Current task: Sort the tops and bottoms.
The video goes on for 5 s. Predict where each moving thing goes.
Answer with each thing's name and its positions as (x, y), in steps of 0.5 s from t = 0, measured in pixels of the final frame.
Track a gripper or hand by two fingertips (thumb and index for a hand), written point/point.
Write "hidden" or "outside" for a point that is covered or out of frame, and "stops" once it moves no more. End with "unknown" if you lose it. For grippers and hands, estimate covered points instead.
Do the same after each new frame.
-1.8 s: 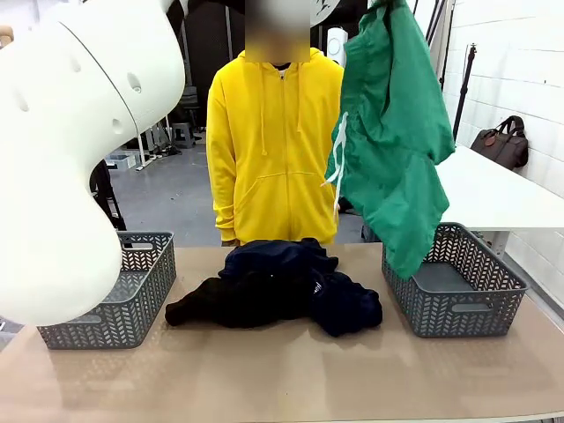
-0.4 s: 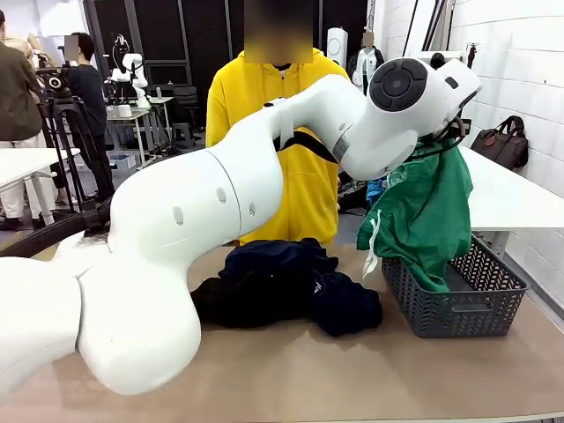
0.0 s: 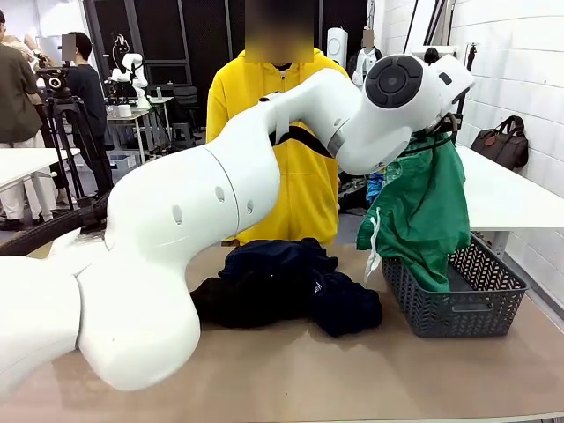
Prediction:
green shorts with white drawstring: (420, 209) (430, 215) (444, 239) (448, 259) (446, 274) (441, 281) (442, 282) (443, 279) (445, 273) (442, 272) (440, 271)
robot's left gripper: (434, 130)/(433, 130) (460, 132)/(459, 132) (494, 192)/(493, 192) (455, 235)/(455, 235) (450, 274)/(449, 273) (445, 302)/(445, 301) (458, 283)/(457, 283) (470, 278)/(457, 271) (484, 259)/(456, 243) (494, 250)/(459, 232) (492, 261)/(458, 243)

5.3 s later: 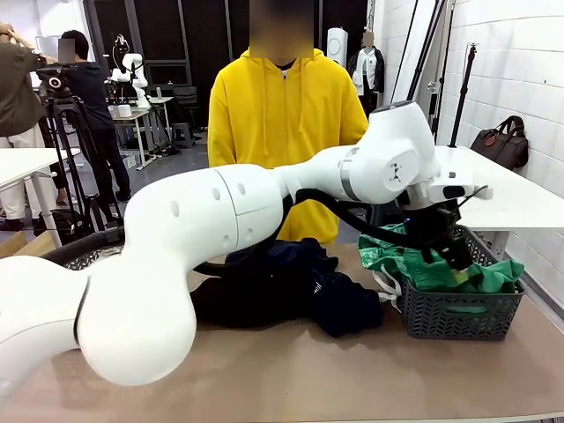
human hand on the right: (406, 189)/(423, 197) (406, 190)/(423, 197) (406, 191)/(423, 197) (406, 192)/(423, 197) (397, 200)/(412, 207) (364, 230)/(373, 240) (339, 250)/(345, 259) stops
robot's left gripper: (463, 281)/(433, 264) (453, 268)/(431, 247) (447, 193)/(422, 173) (356, 134)/(324, 117) (313, 103)/(274, 89) (314, 97)/(275, 85) (227, 94)/(186, 81) (175, 82)/(131, 83) (178, 134)/(134, 133) (180, 128)/(137, 128) (128, 166)/(85, 167)

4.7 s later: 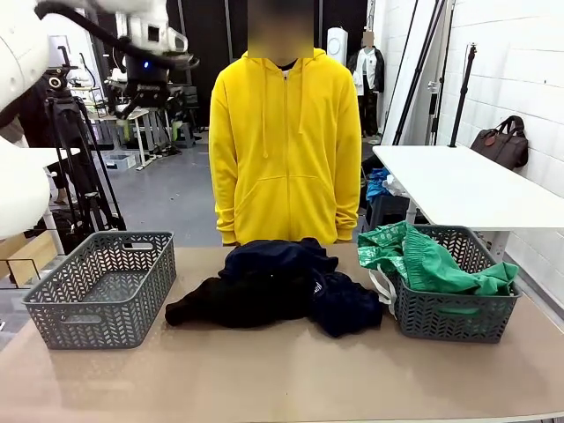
robot's left gripper: (174, 139)/(131, 138) (107, 174)/(63, 181) (127, 203)/(85, 215) (135, 211)/(94, 220) stops
robot's right gripper: outside outside outside outside outside (557, 114)/(512, 117) (530, 128)/(489, 131) (535, 121)/(494, 124) (411, 136)/(383, 147) (380, 205)/(361, 220) (374, 233)/(353, 250)

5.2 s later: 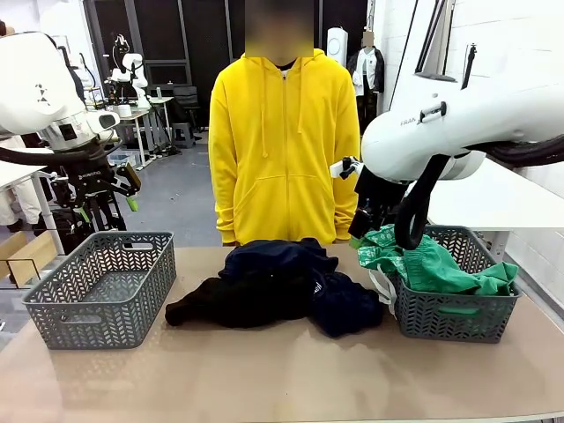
navy garment with white logo: (328, 291) (328, 291) (328, 291) (328, 291) (328, 291) (328, 291) (328, 291) (328, 291) (327, 282) (319, 248) (307, 196)
robot's right gripper: (375, 231)/(354, 247) (362, 240)/(344, 256) (347, 262)/(331, 280) (346, 271)/(329, 288) (340, 282)/(322, 299) (340, 289)/(322, 307) (335, 296)/(327, 305) (331, 301)/(330, 302) (332, 278)/(330, 280) (331, 205)/(330, 206) (309, 121)/(307, 123)

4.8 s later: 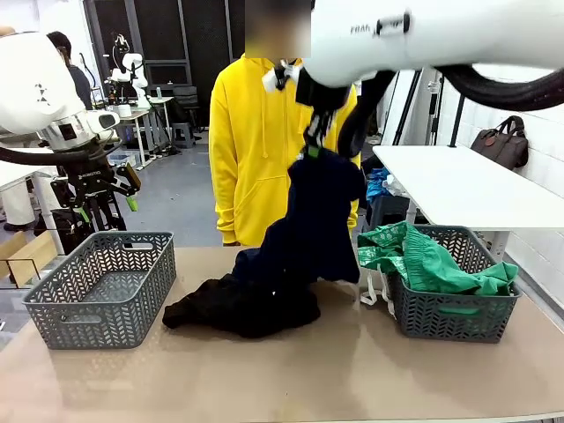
navy garment with white logo: (312, 222) (299, 157) (292, 131) (291, 130) (290, 134) (289, 134) (289, 135) (290, 133) (311, 125) (409, 93) (471, 121)
human hand on the right: (337, 253)/(343, 262) (337, 253)/(343, 262) (336, 253)/(342, 262) (335, 253)/(341, 262) (386, 224)/(400, 227) (417, 195)/(433, 196) (417, 183)/(431, 184) (417, 183)/(430, 186) (422, 183)/(435, 185) stops
robot's right gripper: (316, 153)/(315, 155) (304, 77)/(303, 79) (287, 28)/(285, 30) (289, 38)/(287, 40) (289, 37)/(287, 40) (289, 37)/(287, 40) (289, 37)/(287, 40) (289, 37)/(287, 40) (304, 29)/(302, 31) outside (493, 22)/(489, 24)

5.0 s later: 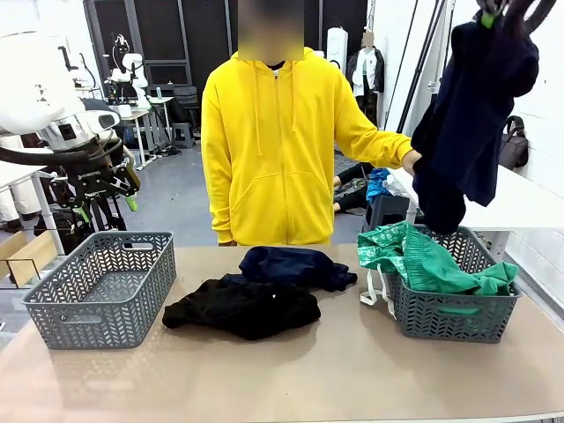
navy garment with white logo: (471, 121) (473, 167) (457, 207) (456, 229) (459, 240) stops
human hand on the right: (423, 182)/(435, 183) (423, 181)/(435, 183) (424, 181)/(435, 183) (425, 182)/(436, 184) (426, 183)/(436, 185) (426, 184)/(437, 187) (413, 194)/(424, 197) (382, 216)/(391, 222) (352, 239)/(359, 246) (333, 252)/(339, 261) (333, 252)/(339, 261)
robot's left gripper: (133, 211)/(92, 220) (133, 211)/(92, 220) (133, 211)/(92, 220) (134, 211)/(92, 220) (134, 211)/(92, 220) (134, 211)/(92, 220) (134, 211)/(92, 220) (134, 211)/(92, 220) (136, 209)/(95, 218) (219, 199)/(183, 202) (268, 246)/(237, 239)
robot's right gripper: (493, 22)/(489, 24) (498, 83)/(495, 85) (474, 151)/(471, 152) (467, 186)/(458, 189) (472, 178)/(446, 187) (471, 171)/(439, 183) (472, 171)/(440, 183) (472, 171)/(440, 183) (473, 171)/(441, 182) (562, 178)/(520, 187) outside

